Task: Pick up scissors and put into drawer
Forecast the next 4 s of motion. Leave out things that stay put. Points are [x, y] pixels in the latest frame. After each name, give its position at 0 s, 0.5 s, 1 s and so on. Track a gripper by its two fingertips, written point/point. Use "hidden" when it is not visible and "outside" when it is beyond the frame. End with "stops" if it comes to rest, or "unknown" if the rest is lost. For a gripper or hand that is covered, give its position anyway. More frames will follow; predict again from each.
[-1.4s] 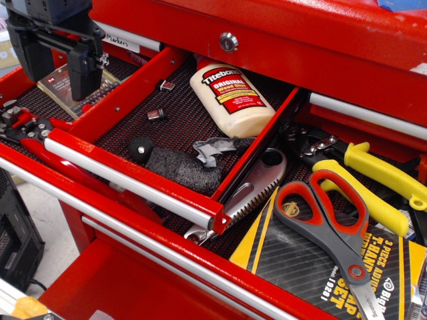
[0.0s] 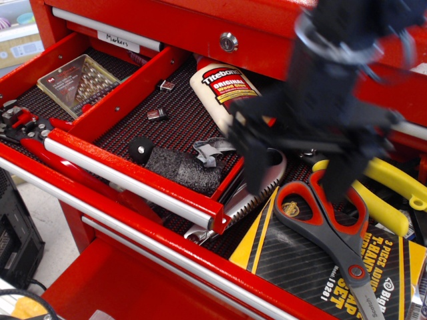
red and gray scissors: [340, 245] [340, 245] [340, 245] [340, 245] [352, 245] [368, 229] [304, 175] [211, 86] [179, 60]
black robot gripper: [254, 193]/[333, 201] [304, 238]/[378, 243] [319, 259]/[391, 262] [313, 284]/[384, 284] [341, 286]/[389, 286] [367, 269]/[403, 272] [303, 210]/[339, 210] [210, 118]/[244, 116] [179, 93]/[211, 89]

